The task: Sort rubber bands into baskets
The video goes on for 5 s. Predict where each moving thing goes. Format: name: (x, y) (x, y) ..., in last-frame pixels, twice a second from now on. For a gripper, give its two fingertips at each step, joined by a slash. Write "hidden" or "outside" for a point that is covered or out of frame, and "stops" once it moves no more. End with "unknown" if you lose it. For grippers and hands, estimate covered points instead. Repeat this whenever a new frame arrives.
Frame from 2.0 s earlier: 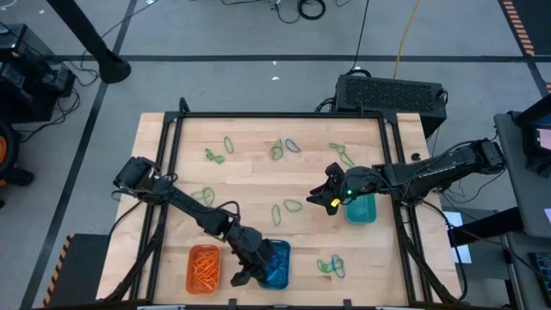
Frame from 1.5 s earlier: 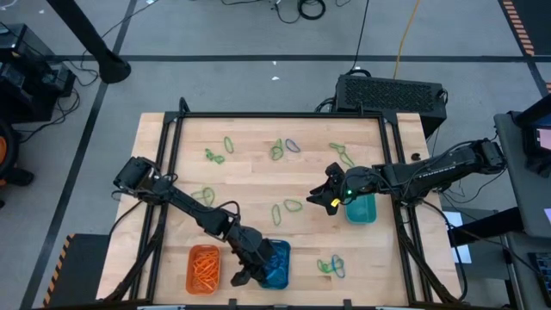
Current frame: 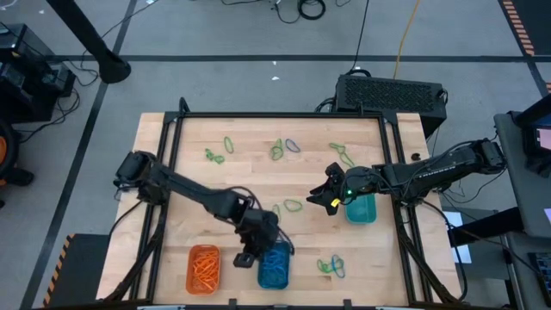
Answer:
blue rubber band: (293, 146) (293, 146) (293, 146) hidden (293, 146) (293, 146) (293, 146) (292, 152) (290, 161) (289, 182) (288, 199)
robot's left gripper: (265, 255)/(262, 263) (274, 171)/(275, 178) (287, 147)/(287, 154) (291, 146)/(292, 153) (286, 144)/(288, 151) (262, 149)/(264, 155) (265, 172)/(266, 179) (260, 176)/(261, 183) (263, 178)/(264, 185) (282, 186)/(280, 195) (289, 194)/(288, 203)
robot's right gripper: (307, 200)/(310, 193) (308, 206)/(311, 200) (310, 211)/(313, 206) (311, 208)/(315, 203) (309, 198)/(314, 193) (304, 160)/(311, 155) (290, 152)/(296, 146) (297, 156)/(297, 156) (293, 163)/(293, 163) (293, 190)/(293, 190) (292, 202)/(292, 202)

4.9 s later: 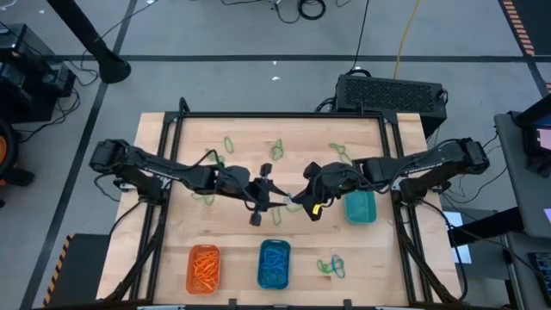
blue rubber band: (288, 199) (288, 201) (287, 201) (287, 201) (287, 201) (281, 217) (275, 234) (272, 250) (279, 259) hidden hidden
robot's left gripper: (289, 196)/(287, 205) (290, 193)/(288, 202) (290, 194)/(288, 203) (290, 196)/(289, 205) (290, 198)/(289, 201) (289, 202)/(289, 203) (277, 230)/(277, 230) (275, 255)/(275, 255) (278, 256)/(278, 256) (278, 259)/(277, 263) (276, 254)/(275, 265)
robot's right gripper: (293, 200)/(293, 200) (292, 204)/(292, 204) (292, 203)/(292, 203) (289, 203)/(289, 203) (289, 202)/(289, 202) (289, 203)/(290, 200) (294, 209)/(297, 201) (304, 233)/(307, 225) (321, 260)/(323, 249) (324, 261)/(326, 250) (327, 258)/(330, 246)

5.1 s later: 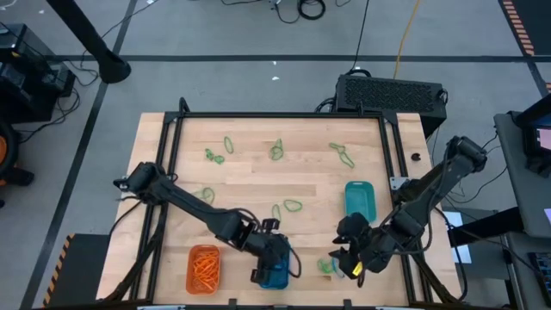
blue rubber band: (338, 266) hidden hidden hidden hidden hidden hidden (306, 246) (305, 249) (288, 262) (278, 268)
robot's left gripper: (281, 253)/(279, 264) (285, 235)/(284, 246) (285, 233)/(285, 244) (285, 233)/(284, 244) (284, 242)/(284, 253) (303, 248)/(303, 256) (305, 249)/(304, 258) (306, 246)/(306, 249) (306, 248)/(306, 248) (286, 270)/(286, 270) (267, 279)/(267, 279)
robot's right gripper: (329, 255)/(333, 244) (333, 256)/(340, 247) (331, 258)/(339, 251) (334, 258)/(338, 255) (331, 256)/(331, 256) (308, 245)/(308, 245) (300, 234)/(300, 234) (300, 236)/(300, 235) (300, 237)/(301, 235) (309, 259)/(310, 251) (308, 256)/(309, 248)

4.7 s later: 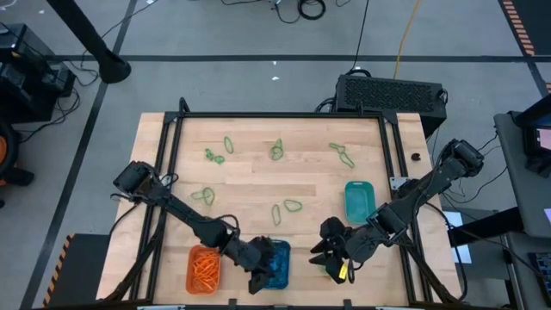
robot's left gripper: (275, 276)/(275, 276) (268, 279)/(268, 279) (272, 277)/(272, 277) (272, 273)/(273, 278) (265, 260)/(266, 266) (249, 206)/(248, 214) (223, 162)/(226, 168) (215, 157)/(220, 160) (218, 158)/(222, 162) (224, 163)/(224, 164) (245, 168)/(245, 168)
robot's right gripper: (310, 261)/(311, 253) (308, 256)/(309, 248) (308, 256)/(309, 248) (309, 258)/(310, 250) (313, 265)/(314, 256) (290, 214)/(295, 209) (282, 166)/(287, 165) (285, 166)/(289, 164) (288, 172)/(293, 169) (288, 187)/(292, 183) (292, 188)/(296, 183)

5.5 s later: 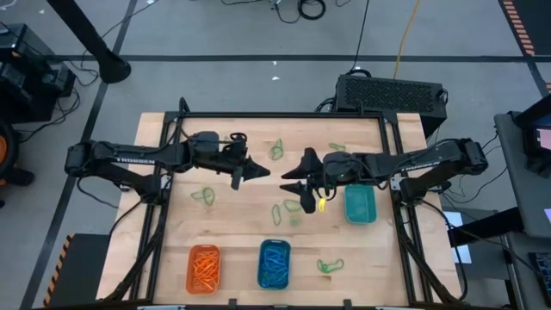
small twisted green rubber band: (295, 222) hidden hidden hidden hidden hidden hidden hidden hidden (358, 208) (358, 208)
robot's left gripper: (270, 173)/(270, 173) (267, 180)/(267, 180) (253, 186)/(254, 188) (248, 191)/(250, 197) (248, 190)/(250, 196) (257, 172)/(258, 179) (239, 160)/(242, 166) (236, 169)/(239, 174) (236, 174)/(238, 179) stops
robot's right gripper: (280, 186)/(281, 178) (300, 214)/(300, 206) (301, 231)/(301, 224) (300, 231)/(300, 228) (310, 217)/(310, 217) (349, 196)/(349, 196) (361, 200)/(361, 200) (359, 201)/(360, 199) (355, 202)/(359, 197) (316, 199)/(318, 193) (297, 209)/(297, 202)

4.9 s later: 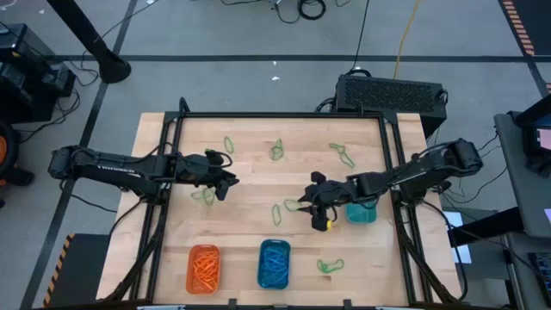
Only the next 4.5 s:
robot's left gripper: (236, 177)/(239, 181) (237, 177)/(240, 182) (237, 178)/(240, 182) (234, 179)/(237, 183) (213, 187)/(218, 190) (202, 189)/(208, 192) (201, 194)/(206, 197) (208, 198)/(213, 202) (208, 196)/(213, 200) (206, 193)/(211, 197)
robot's right gripper: (298, 209)/(298, 202) (295, 210)/(296, 204) (296, 213)/(297, 209) (301, 204)/(301, 204) (344, 194)/(344, 194) (359, 200)/(359, 200) (358, 198)/(360, 196) (358, 201)/(363, 194) (357, 205)/(362, 198) (353, 209)/(358, 202)

